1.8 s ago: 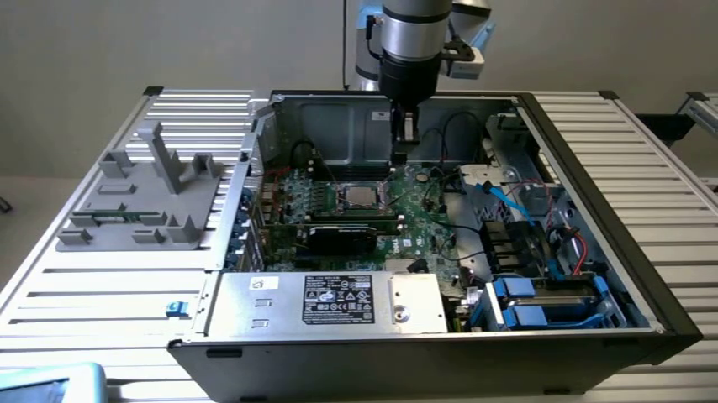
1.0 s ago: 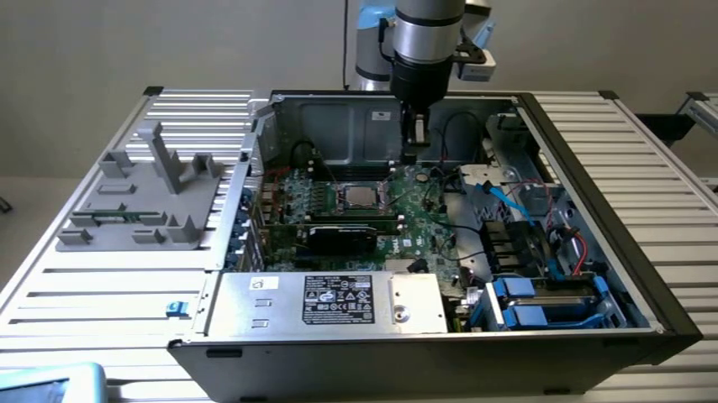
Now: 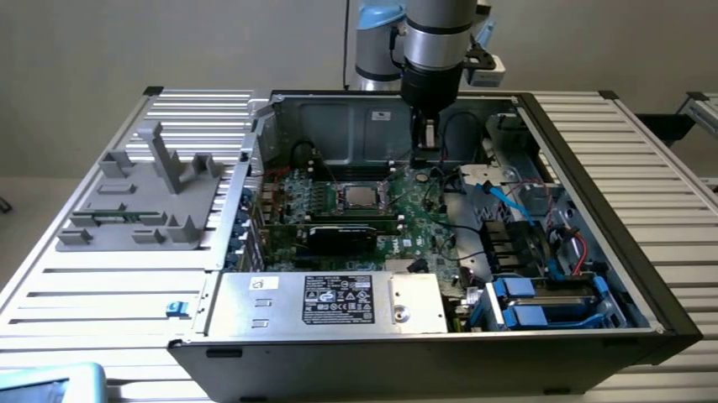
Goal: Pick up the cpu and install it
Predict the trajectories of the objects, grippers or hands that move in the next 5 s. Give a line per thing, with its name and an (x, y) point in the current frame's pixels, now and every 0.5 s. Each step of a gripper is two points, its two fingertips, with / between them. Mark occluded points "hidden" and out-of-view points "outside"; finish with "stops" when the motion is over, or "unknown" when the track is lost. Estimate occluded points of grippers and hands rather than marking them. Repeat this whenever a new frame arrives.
metal CPU socket load plate: (387, 189) (387, 189) (387, 189) (386, 188) (386, 188) (385, 187) (384, 187) (381, 186) (375, 187) (364, 194) (362, 195)
gripper: (418, 166)/(418, 165) (423, 168)/(423, 167) (426, 172)/(426, 171) (426, 176)/(426, 175) (423, 178)/(423, 177) (418, 177)/(418, 176) (410, 176)/(410, 175) (399, 175)/(399, 174) (390, 174)/(390, 174) (384, 174)/(384, 173) (380, 174)/(380, 174)

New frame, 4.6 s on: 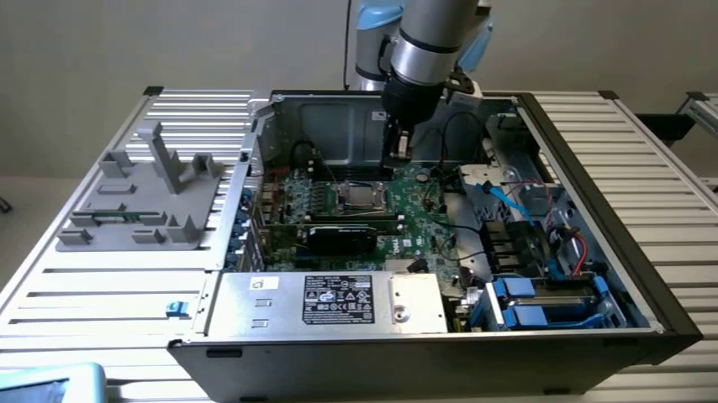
gripper: (384, 174)/(384, 173) (378, 174)/(378, 174) (365, 177)/(365, 176) (352, 181)/(352, 181) (348, 185)/(348, 185) (345, 189)/(345, 188) (342, 191)/(342, 191) stops

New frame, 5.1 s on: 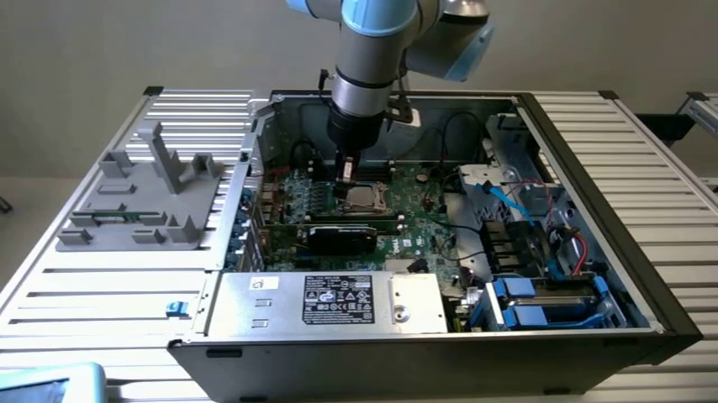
gripper: (339, 194)/(340, 194) (339, 195)/(339, 194) (337, 195)/(337, 194) (334, 194)/(334, 193) (329, 190)/(329, 189) (324, 181)/(324, 180) (319, 170)/(319, 169) (318, 159)/(318, 158) (317, 153)/(317, 152) stops

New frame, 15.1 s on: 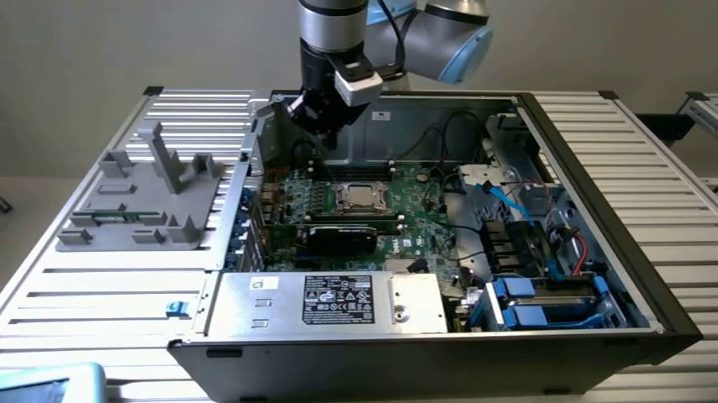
gripper: (329, 146)/(330, 146) (330, 146)/(331, 146) (332, 146)/(333, 146) (332, 146)/(333, 146) (323, 146)/(324, 146) (318, 146)/(319, 146) (314, 147)/(315, 147) (313, 146)/(314, 146) (312, 148)/(313, 148) (312, 151)/(313, 151) (311, 154)/(312, 154)

